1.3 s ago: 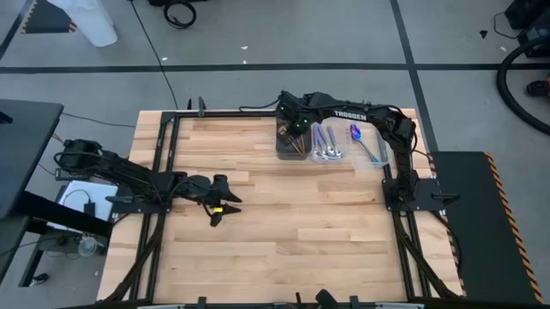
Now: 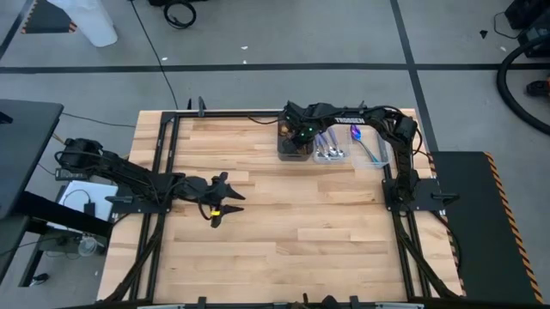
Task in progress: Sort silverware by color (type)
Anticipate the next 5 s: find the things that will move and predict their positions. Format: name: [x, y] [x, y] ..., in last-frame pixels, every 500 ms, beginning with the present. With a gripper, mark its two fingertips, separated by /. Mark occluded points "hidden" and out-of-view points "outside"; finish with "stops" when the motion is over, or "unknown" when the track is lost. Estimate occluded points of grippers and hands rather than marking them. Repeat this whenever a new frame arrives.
robot's left gripper: [245, 199]/[244, 209] [245, 199]/[244, 209] [244, 200]/[243, 210] [244, 199]/[244, 208] [244, 197]/[244, 207] [238, 186]/[238, 195] [226, 180]/[226, 189] [216, 171]/[217, 180] [213, 172]/[213, 180] [213, 178]/[213, 185] [213, 179]/[213, 185]
robot's right gripper: [295, 148]/[298, 146] [289, 144]/[293, 142] [284, 137]/[287, 134] [278, 131]/[282, 129] [278, 132]/[281, 129] [282, 122]/[285, 119] [288, 135]/[290, 131] [301, 147]/[301, 144] [319, 147]/[320, 145] [326, 150]/[326, 148] [328, 155]/[329, 153]

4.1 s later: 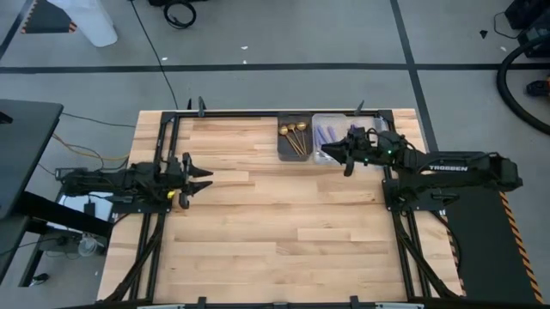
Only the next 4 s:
robot's right gripper: [321, 147]/[321, 145] [328, 149]/[328, 147] [328, 157]/[329, 155] stops

